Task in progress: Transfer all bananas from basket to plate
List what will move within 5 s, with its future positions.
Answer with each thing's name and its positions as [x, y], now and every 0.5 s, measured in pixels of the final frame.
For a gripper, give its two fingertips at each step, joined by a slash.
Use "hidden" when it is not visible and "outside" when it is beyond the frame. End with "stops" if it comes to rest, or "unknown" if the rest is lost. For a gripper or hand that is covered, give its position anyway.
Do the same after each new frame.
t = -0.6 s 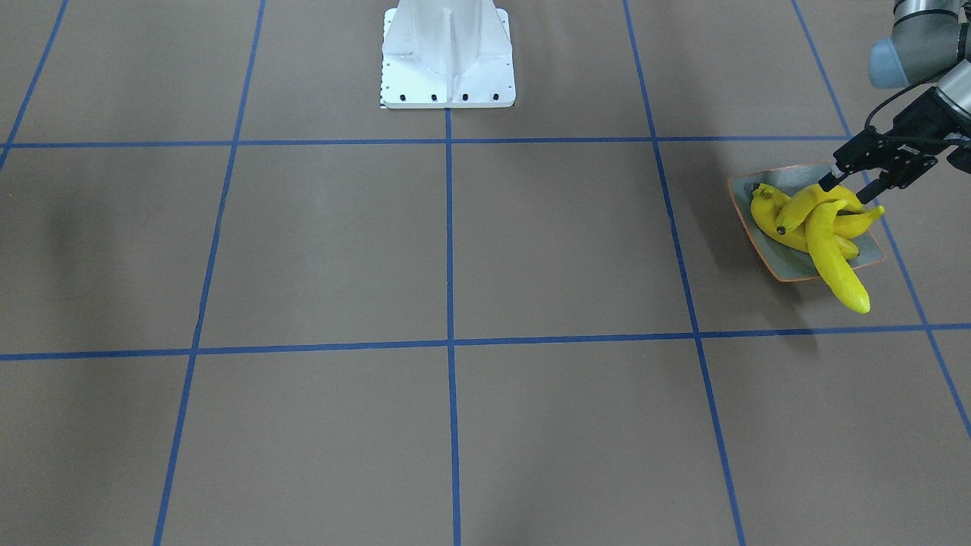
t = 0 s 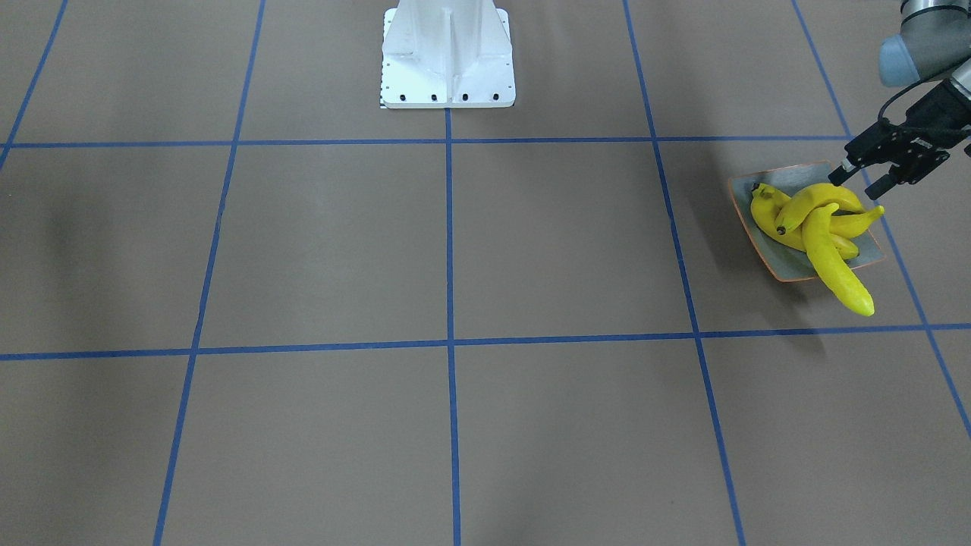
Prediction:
robot's left gripper: [864, 197]/[830, 184] [892, 185]/[859, 168] [928, 192]/[885, 170] outside/[935, 187] outside/[952, 182] outside outside outside outside outside outside

